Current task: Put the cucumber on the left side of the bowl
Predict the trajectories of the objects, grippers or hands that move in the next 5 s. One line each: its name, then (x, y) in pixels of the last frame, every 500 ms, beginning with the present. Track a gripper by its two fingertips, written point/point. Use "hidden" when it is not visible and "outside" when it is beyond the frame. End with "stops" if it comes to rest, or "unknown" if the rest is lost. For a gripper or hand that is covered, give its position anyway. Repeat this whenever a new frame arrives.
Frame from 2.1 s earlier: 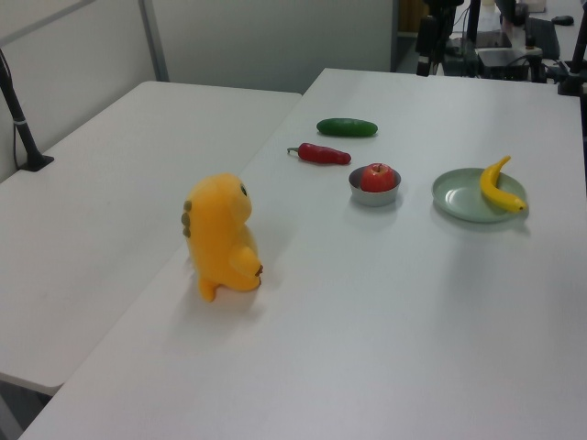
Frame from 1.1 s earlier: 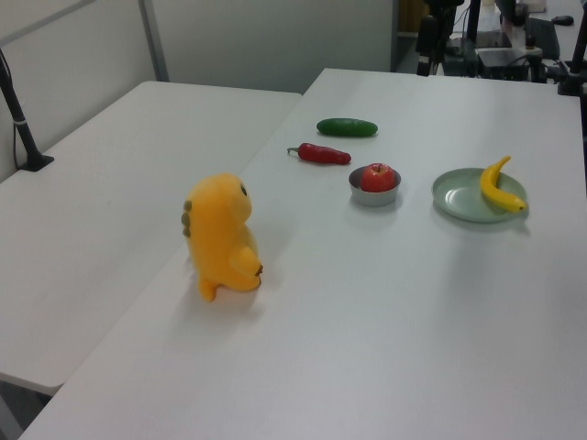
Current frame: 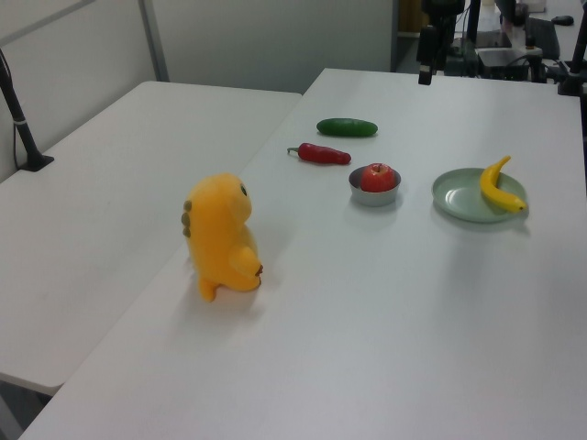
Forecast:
green cucumber: (347, 127) (347, 127) (347, 127) (347, 127) (347, 127) (347, 127) (347, 127) (347, 127) (345, 126) (345, 98) (357, 66)
gripper: (438, 71)/(425, 85) (429, 53)/(414, 65) (417, 39)/(403, 51) (391, 51)/(375, 65) (373, 72)/(357, 87) (369, 97)/(353, 114) (363, 108)/(348, 125) (366, 121)/(351, 137) (358, 128)/(350, 137) (355, 107)/(348, 116) (369, 63)/(361, 70)

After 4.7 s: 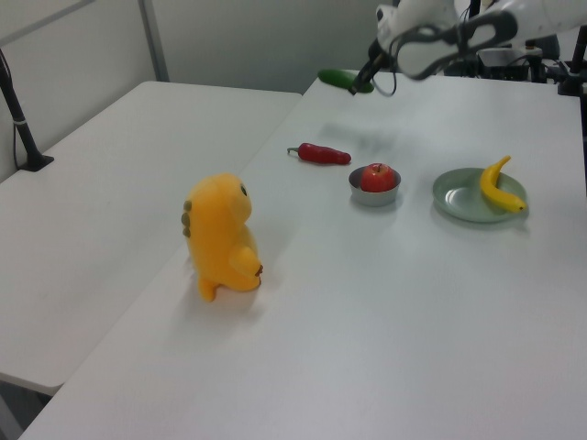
green cucumber: (346, 81) (364, 57) (388, 52) (406, 86) (399, 139) (384, 177) (374, 189) (371, 195) (369, 202) (368, 208) (369, 214)
gripper: (358, 86)/(351, 95) (379, 56)/(370, 63) (401, 50)/(394, 56) (426, 81)/(423, 87) (427, 137)/(426, 144) (398, 174)/(397, 183) (388, 188)/(385, 197) (388, 194)/(384, 205) (386, 205)/(381, 217) (385, 204)/(379, 218) (387, 183)/(376, 207)

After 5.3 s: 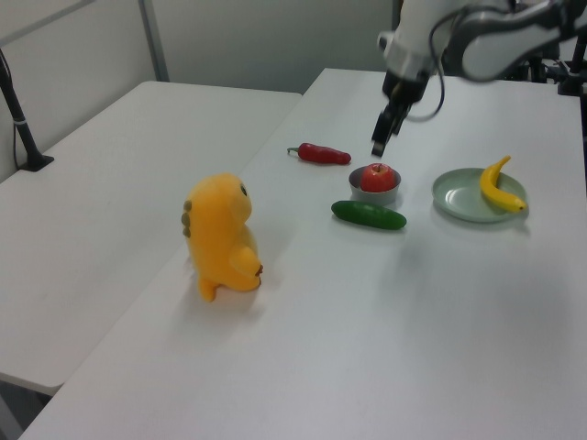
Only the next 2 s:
gripper: (392, 136)/(377, 157) (442, 68)/(420, 80) (482, 38)/(457, 49) (451, 44)/(431, 54) (433, 46)/(421, 58)

